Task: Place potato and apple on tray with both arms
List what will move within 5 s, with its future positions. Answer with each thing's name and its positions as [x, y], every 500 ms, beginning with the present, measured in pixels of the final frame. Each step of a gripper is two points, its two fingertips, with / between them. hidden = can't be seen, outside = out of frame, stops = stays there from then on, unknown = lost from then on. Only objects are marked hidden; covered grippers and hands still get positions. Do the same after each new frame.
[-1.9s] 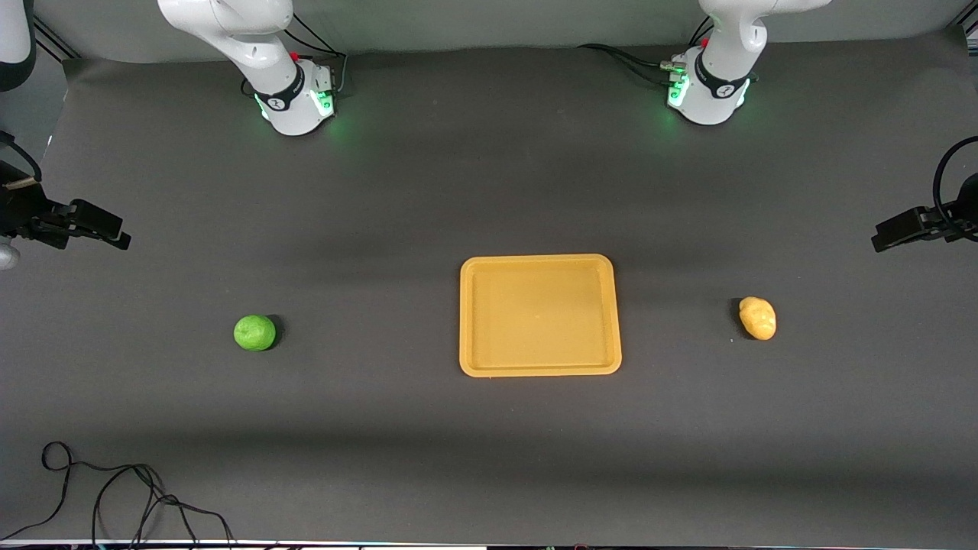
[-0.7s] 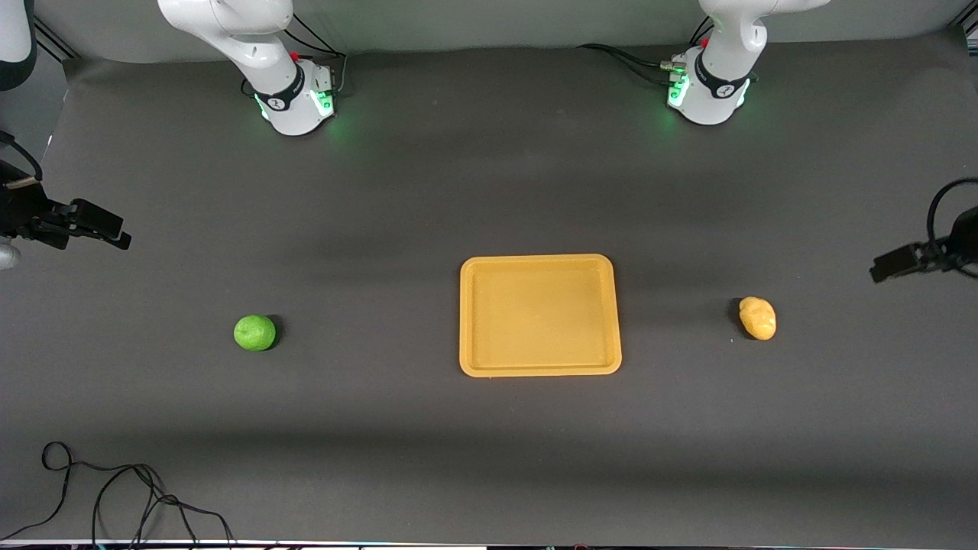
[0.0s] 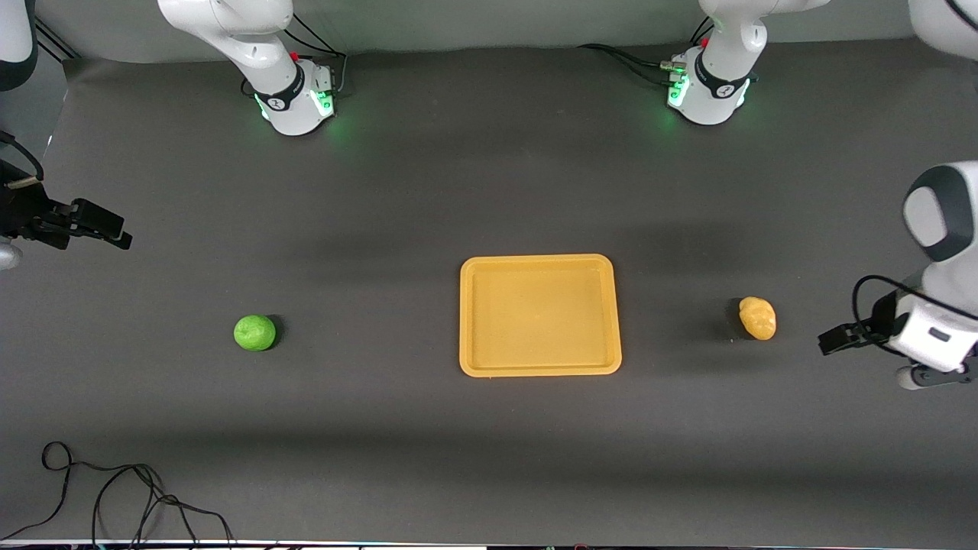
yellow potato: [758, 318] [758, 318] [758, 318] [758, 318] [751, 312] [741, 304] [731, 296] hidden hidden hidden hidden
robot's left gripper: [825, 349]/[875, 340] [796, 359]/[841, 350] [766, 351]/[806, 343] [751, 342]/[788, 333] [744, 338]/[779, 330] [747, 339]/[769, 334] [721, 327]/[744, 320] [688, 290]/[714, 281] [626, 287]/[650, 278] [571, 288]/[593, 278] [572, 303]/[592, 294]

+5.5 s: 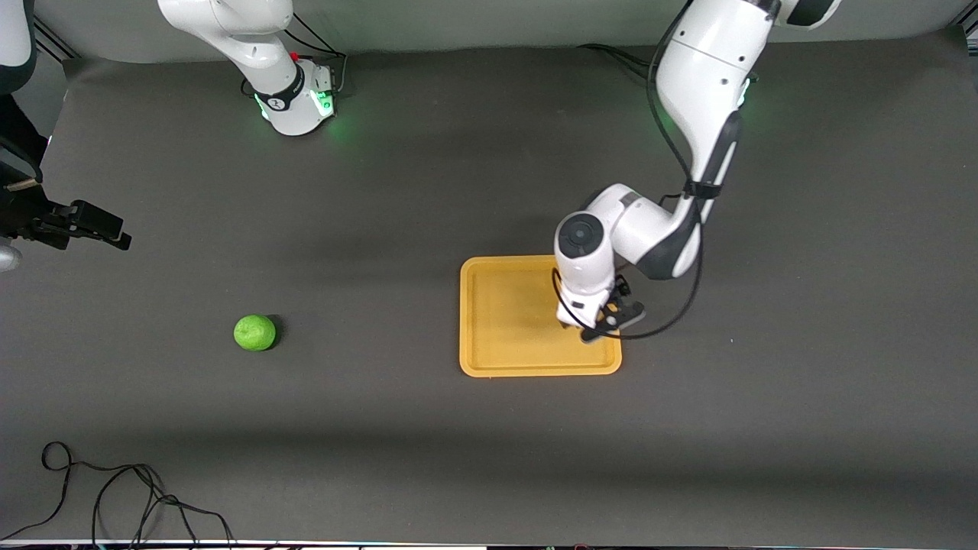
green apple: [254, 333] [254, 333] [254, 333] [254, 333] [254, 333] [254, 333] [245, 339] [304, 313] [371, 285] [459, 277] [509, 300]
robot's left gripper: [578, 323]/[612, 304] [671, 358]/[715, 334] [798, 343]/[853, 324] [848, 311]/[908, 294] [857, 295]/[916, 281] [859, 287]/[920, 276] [848, 286]/[909, 276] [824, 279]/[884, 272] [822, 273]/[884, 267] [840, 270]/[902, 277] [847, 270]/[914, 277]
robot's right gripper: [69, 243]/[126, 244] [67, 243]/[125, 244] [35, 245]/[92, 244] [147, 296]/[197, 290] [208, 326]/[250, 323] [229, 330]/[268, 327] [230, 336]/[262, 333] [151, 314]/[191, 310] [269, 291]/[313, 286] [459, 255]/[500, 257] [491, 304]/[526, 306]

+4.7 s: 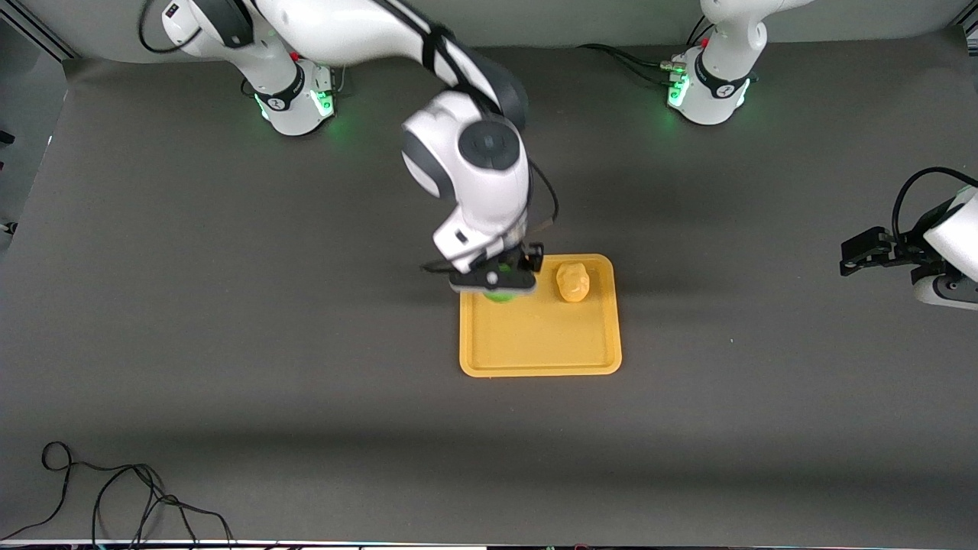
green apple: [501, 283] [514, 311] [525, 310] [526, 312] [523, 322] stops
robot's left gripper: [845, 270]/[911, 278] [847, 271]/[915, 277] [847, 270]/[914, 278] [853, 272]/[922, 276] [854, 272]/[922, 273] [856, 265]/[925, 269] [857, 257]/[926, 259] [864, 254]/[933, 260] stops
robot's right gripper: [479, 275]/[517, 277] [496, 308]/[529, 309] [507, 307]/[539, 307] [506, 308]/[538, 308] [503, 318]/[535, 319] [505, 320]/[537, 321] [500, 318]/[541, 319] [455, 278]/[508, 282] [293, 250]/[355, 250] [112, 238]/[174, 235] [58, 232]/[118, 232]

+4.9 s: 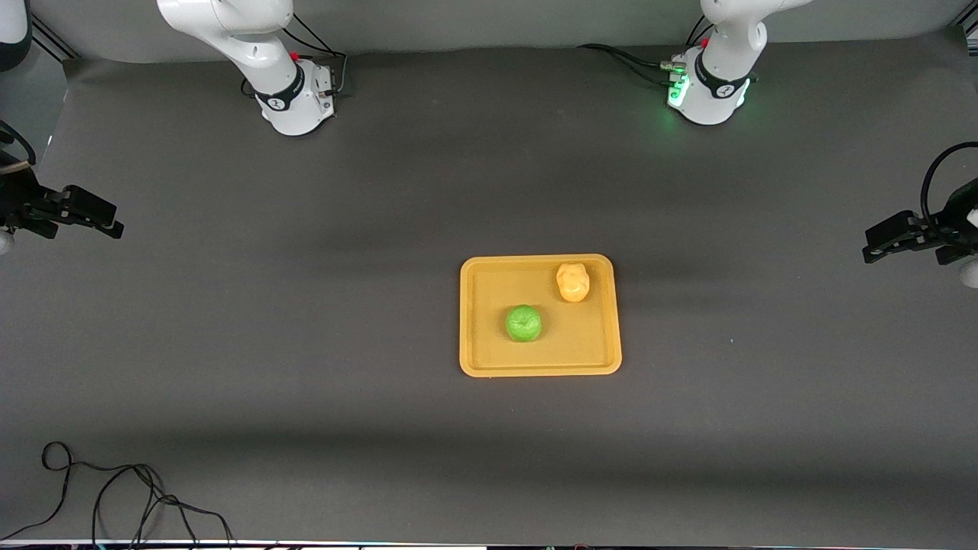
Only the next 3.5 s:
robot's left gripper: [869, 256]/[937, 258] [870, 255]/[937, 256] [870, 255]/[938, 255] [864, 256]/[932, 256] [858, 256]/[926, 256] [861, 255]/[930, 255] [867, 232]/[938, 234] [862, 229]/[931, 233]

